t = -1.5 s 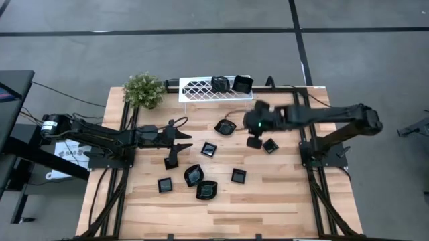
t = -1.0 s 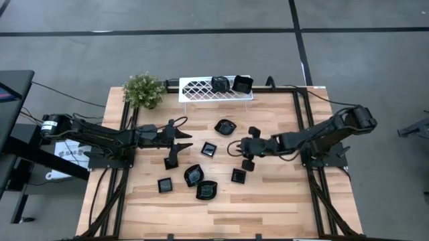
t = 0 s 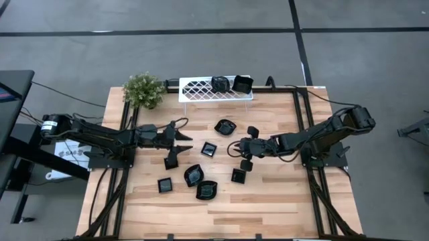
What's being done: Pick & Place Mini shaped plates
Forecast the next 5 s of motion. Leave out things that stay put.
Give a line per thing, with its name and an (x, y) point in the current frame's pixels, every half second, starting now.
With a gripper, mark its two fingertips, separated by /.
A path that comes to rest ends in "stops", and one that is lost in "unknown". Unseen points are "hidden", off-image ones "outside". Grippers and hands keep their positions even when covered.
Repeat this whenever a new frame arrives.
robot's left gripper: (193, 141)/(193, 148) (188, 164)/(184, 170) (190, 154)/(188, 161) (191, 163)/(189, 171) (209, 165)/(207, 172) (211, 172)/(208, 179) (212, 170)/(211, 176) (212, 176)/(210, 183) stops
robot's right gripper: (233, 150)/(234, 147) (233, 150)/(234, 147) (233, 154)/(234, 151) (233, 154)/(234, 151) (233, 155)/(234, 151) (234, 156)/(234, 153) (234, 156)/(234, 153) (235, 160)/(235, 156) stops

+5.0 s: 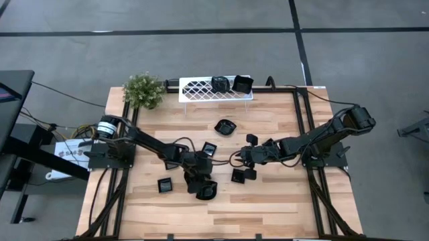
black leaf-shaped dish: (206, 190) (206, 191) (206, 193) (206, 194) (208, 194) (211, 179) (214, 154) (217, 137) (215, 132) stops
robot's left gripper: (210, 179)/(209, 185) (211, 181)/(210, 187) (211, 183)/(210, 186) (211, 184)/(211, 185) (212, 185)/(212, 185) (215, 178)/(215, 178) (215, 151)/(215, 151) (213, 125)/(213, 126) (211, 123)/(211, 123) stops
robot's right gripper: (235, 160)/(235, 157) (235, 160)/(235, 157) (235, 160)/(235, 157) (235, 160)/(235, 157) (235, 160)/(235, 157) (235, 160)/(235, 157) (233, 149)/(234, 146) (232, 140)/(233, 137) (232, 128)/(234, 125) (226, 125)/(228, 123) (224, 131)/(228, 125)

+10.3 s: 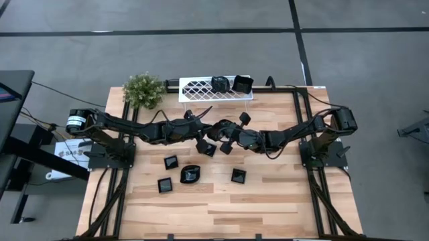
black leaf-shaped dish: (217, 131) (217, 131) (221, 98) (220, 73) (219, 72) (219, 78) (220, 84) stops
robot's left gripper: (212, 126)/(213, 128) (207, 125)/(209, 129) (191, 123)/(193, 127) (184, 123)/(185, 127) (184, 122)/(185, 126) (184, 122)/(185, 126) (184, 122)/(185, 126) (185, 124)/(186, 129) (186, 132)/(187, 137) stops
robot's right gripper: (220, 125)/(220, 125) (222, 124)/(222, 124) (229, 91)/(229, 91) (225, 65)/(225, 65) (224, 67)/(224, 67) (222, 70)/(222, 70) (221, 72)/(222, 70) (221, 76)/(222, 71) (220, 122)/(221, 116) (222, 140)/(222, 135) (224, 139)/(224, 134)

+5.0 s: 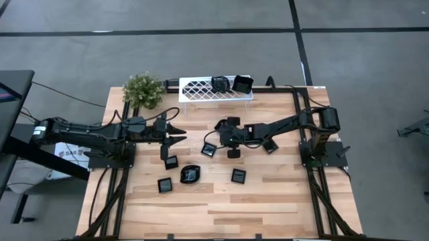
black leaf-shaped dish: (225, 127) (225, 127) (225, 127) (225, 127) (225, 126) (219, 129) (211, 133) (210, 120) (213, 106) (217, 92) (220, 78)
robot's right gripper: (224, 139)/(224, 134) (224, 139)/(224, 134) (224, 136)/(225, 131) (225, 137)/(225, 133) (226, 134)/(226, 134) (224, 136)/(224, 136) (215, 142)/(215, 142) (212, 130)/(212, 130) (208, 94)/(208, 94) (217, 81)/(217, 81) (217, 83)/(217, 83)

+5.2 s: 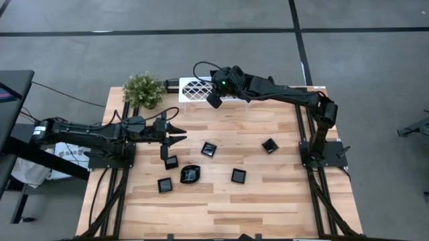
robot's left gripper: (186, 132)/(187, 136) (186, 132)/(187, 136) (186, 132)/(187, 136) (186, 132)/(187, 136) (186, 137)/(186, 141) (187, 144)/(187, 149) (198, 144)/(198, 148) (201, 153)/(201, 157) (200, 164)/(200, 169) (196, 164)/(197, 168) (191, 163)/(192, 167)
robot's right gripper: (217, 84)/(217, 84) (217, 86)/(217, 86) (218, 86)/(218, 85) (217, 87)/(219, 84) (209, 96)/(211, 93) (208, 110)/(209, 107) (222, 110)/(224, 107) (237, 129)/(239, 126) (233, 142)/(235, 139) stops

